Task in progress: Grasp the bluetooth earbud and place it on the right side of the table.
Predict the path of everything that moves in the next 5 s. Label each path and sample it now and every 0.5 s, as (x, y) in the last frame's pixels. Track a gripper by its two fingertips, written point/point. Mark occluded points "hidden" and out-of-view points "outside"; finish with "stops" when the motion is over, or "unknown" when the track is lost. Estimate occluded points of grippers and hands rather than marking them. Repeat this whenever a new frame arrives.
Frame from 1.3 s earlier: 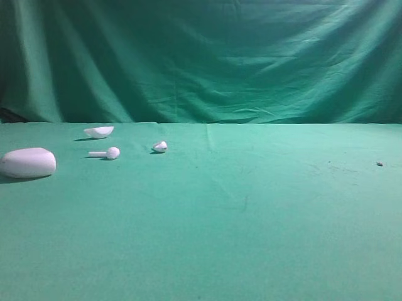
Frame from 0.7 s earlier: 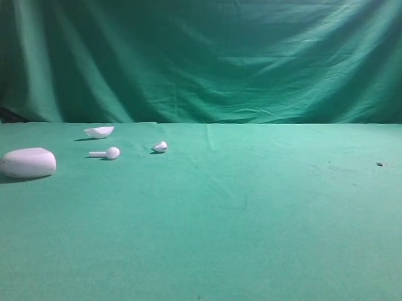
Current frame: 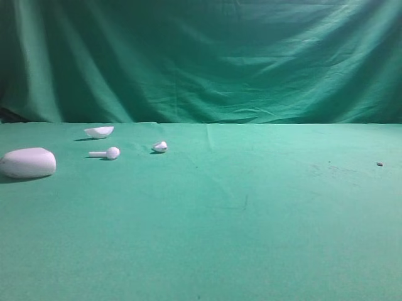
white bluetooth earbud: (160, 147) (160, 147) (160, 147) (160, 147) (160, 147) (160, 147) (160, 147) (159, 146) (158, 139) (158, 114) (209, 49)
black robot gripper: outside outside outside outside (202, 65)/(218, 66) (154, 119)/(182, 118) (148, 147)/(180, 145) (153, 150)/(175, 149) (156, 142)/(170, 141) (156, 116)/(169, 115) (206, 49)/(220, 49)

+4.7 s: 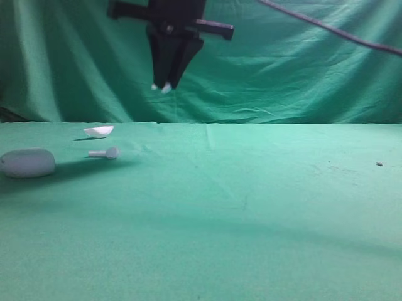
white bluetooth earbud: (162, 88) (252, 46) (372, 114) (399, 152) hidden hidden (389, 131) (383, 160) stops
black robot gripper: (160, 88)/(173, 88) (250, 46)/(262, 46) (372, 115)/(375, 115) (395, 153)/(401, 153) (372, 122)/(401, 124) (356, 110)/(398, 116) (345, 114)/(395, 124) (357, 126)/(400, 130) (369, 41)/(392, 47) outside outside

